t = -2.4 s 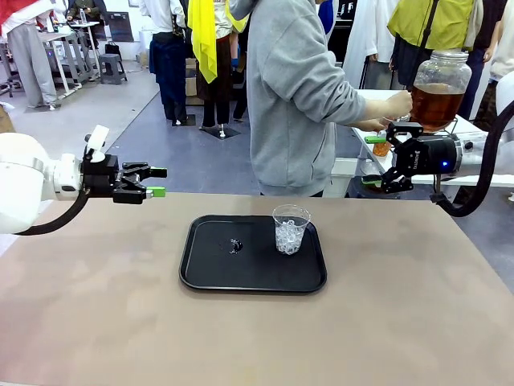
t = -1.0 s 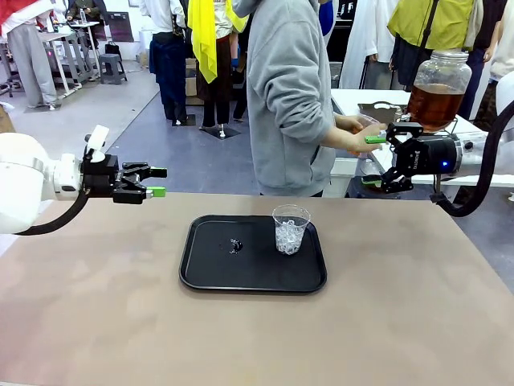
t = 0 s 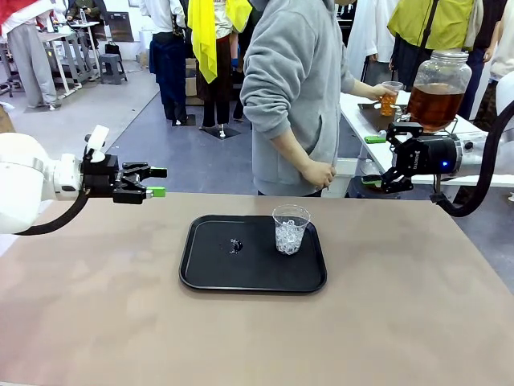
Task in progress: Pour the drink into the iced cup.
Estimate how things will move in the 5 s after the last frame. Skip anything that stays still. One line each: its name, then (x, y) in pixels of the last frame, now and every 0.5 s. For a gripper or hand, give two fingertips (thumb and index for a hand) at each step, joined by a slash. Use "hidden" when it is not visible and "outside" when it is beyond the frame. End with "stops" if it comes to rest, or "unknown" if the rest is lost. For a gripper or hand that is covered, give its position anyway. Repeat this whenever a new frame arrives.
hand on the left: (334, 170)/(333, 177) (330, 172)/(328, 179) (326, 177)/(324, 183) (318, 187)/(314, 193) (309, 191)/(305, 196) (285, 192)/(280, 197) (249, 191)/(244, 196) (238, 165)/(243, 176) (283, 189)/(290, 210) stops
hand on the right: (384, 99)/(397, 93) (380, 100)/(395, 95) (366, 104)/(376, 99) outside outside outside (312, 191)/(316, 195) (312, 192)/(317, 197) (320, 191)/(325, 197) stops

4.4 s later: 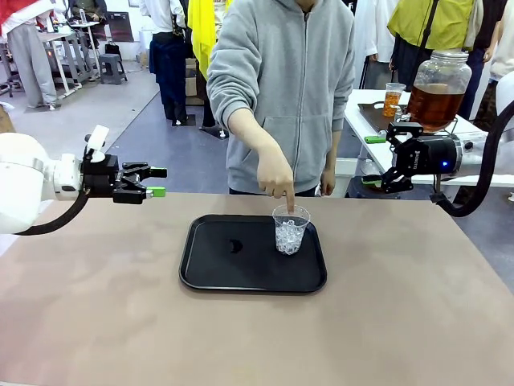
robot's right gripper: (363, 179)/(365, 141) (363, 179)/(365, 141) (364, 173)/(367, 141) (363, 167)/(369, 155) (363, 168)/(368, 156) (351, 164)/(355, 169) (343, 176)/(351, 192) (341, 187)/(353, 204) (341, 188)/(353, 205) (334, 188)/(343, 207) (325, 199)/(331, 219)

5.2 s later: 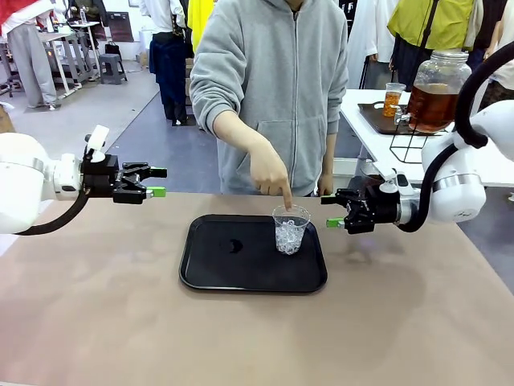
clear plastic cup with ice: (290, 230) (290, 230) (290, 230) (290, 230) (290, 230) (290, 230) (290, 230) (289, 230) (290, 226) (295, 198) (299, 168)
hand on the left: (280, 190)/(289, 211) (280, 190)/(289, 211) (281, 190)/(290, 211) (253, 167)/(254, 177) (225, 175)/(223, 182) (209, 189)/(204, 197) (203, 191)/(197, 199) (203, 191)/(197, 199) (204, 191)/(199, 199) (207, 191)/(202, 199) (215, 187)/(210, 195)
hand on the right: (320, 192)/(324, 198) (320, 192)/(325, 198) (320, 192)/(325, 198) (321, 192)/(326, 198) (322, 193)/(327, 198) (317, 193)/(322, 200) (309, 194)/(314, 201) stops
robot's right gripper: (321, 202)/(326, 222) (311, 210)/(316, 229) (305, 216)/(310, 235) (299, 219)/(304, 238) (294, 221)/(299, 241) (288, 220)/(294, 240) (281, 221)/(287, 241) (279, 225)/(284, 240) (278, 226)/(284, 240) (283, 192)/(290, 204) (285, 164)/(292, 175)

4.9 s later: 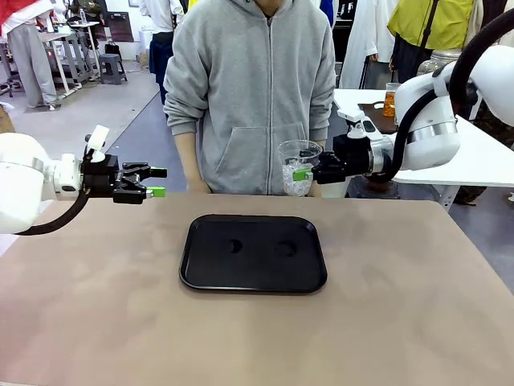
hand on the left: (210, 191)/(205, 199) (234, 171)/(232, 179) (258, 151)/(259, 160) (294, 116)/(295, 123) (321, 146)/(299, 149) (320, 152)/(303, 154) (320, 153)/(302, 155) (320, 153)/(302, 156) (320, 153)/(302, 157) (316, 153)/(298, 156) (309, 152)/(292, 156)
hand on the right: (308, 194)/(313, 200) (311, 193)/(317, 199) (315, 192)/(320, 198) (317, 192)/(322, 197) (320, 192)/(325, 197) (323, 192)/(328, 197) stops
robot's right gripper: (285, 164)/(293, 175) (286, 166)/(293, 178) (286, 166)/(294, 177) (286, 166)/(294, 177) (286, 166)/(294, 177) (286, 166)/(294, 177) (286, 166)/(294, 177) (286, 166)/(294, 177) (286, 166)/(294, 177) (294, 164)/(305, 178) (326, 168)/(337, 184)

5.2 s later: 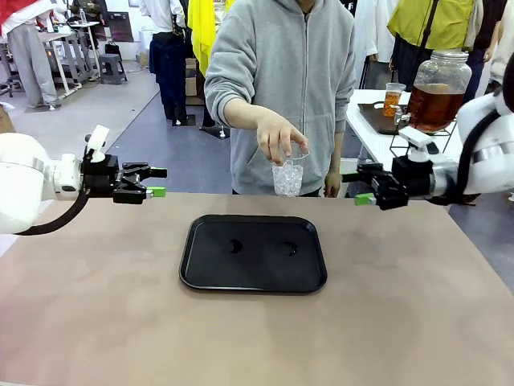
clear plastic cup with ice: (288, 170) (288, 169) (287, 168) (297, 170) (308, 171) (330, 155) (356, 140) (377, 138) (387, 138) stops
hand on the left: (306, 152)/(289, 155) (306, 150)/(288, 153) (305, 150)/(288, 152) (316, 151)/(304, 155) (326, 152)/(320, 159) (349, 137)/(345, 147) (380, 117)/(379, 127) (400, 100)/(403, 109) (405, 95)/(408, 101) (409, 94)/(412, 100) (414, 95)/(417, 101)
hand on the right: (327, 191)/(332, 197) (327, 191)/(332, 197) (327, 191)/(332, 197) (326, 185)/(330, 191) (325, 179)/(328, 184) (326, 154)/(336, 154) (348, 137)/(361, 131) (373, 136)/(385, 129) (383, 138)/(394, 130) stops
robot's right gripper: (341, 178)/(353, 197) (357, 195)/(370, 216) stops

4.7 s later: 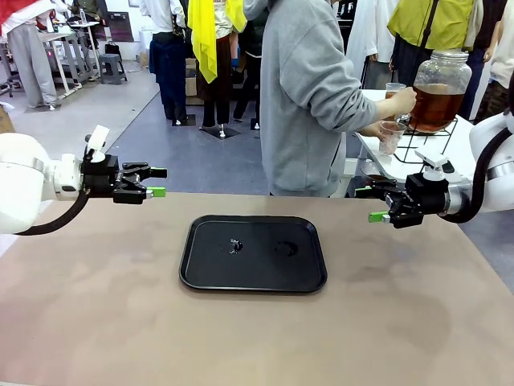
clear plastic cup with ice: (390, 138) (389, 138) (389, 138) (389, 138) (389, 138) (388, 138) (383, 138) (372, 132) (376, 111) (389, 103) (399, 108)
hand on the left: (412, 92)/(415, 99) (415, 97)/(418, 102) (416, 97)/(418, 103) (416, 97)/(418, 103) (413, 98)/(417, 104) (409, 99)/(414, 106) (408, 106)/(413, 112) (391, 129)/(392, 137) (358, 166)/(356, 175) (339, 182)/(336, 191) (330, 184)/(328, 192)
hand on the right: (385, 138)/(398, 130) (383, 138)/(396, 130) (383, 138)/(396, 129) (384, 138)/(397, 129) (383, 137)/(396, 129) (383, 136)/(395, 129) (378, 134)/(390, 129) (368, 129)/(379, 124) (375, 110)/(383, 103) (386, 103)/(393, 96) (393, 109)/(399, 102)

